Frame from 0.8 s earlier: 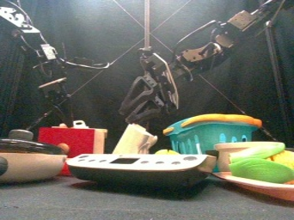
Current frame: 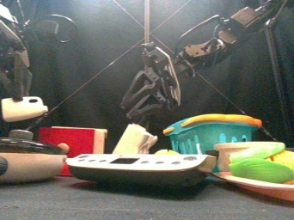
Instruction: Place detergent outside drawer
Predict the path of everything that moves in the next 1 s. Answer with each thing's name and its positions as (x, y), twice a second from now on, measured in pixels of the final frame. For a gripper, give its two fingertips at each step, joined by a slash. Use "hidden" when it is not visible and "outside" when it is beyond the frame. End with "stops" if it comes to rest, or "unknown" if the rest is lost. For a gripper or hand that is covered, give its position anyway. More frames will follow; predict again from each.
white detergent bottle: (23, 109) (13, 127) hidden
left gripper: (17, 101)/(23, 100) (5, 120)/(12, 119) (3, 138)/(21, 136)

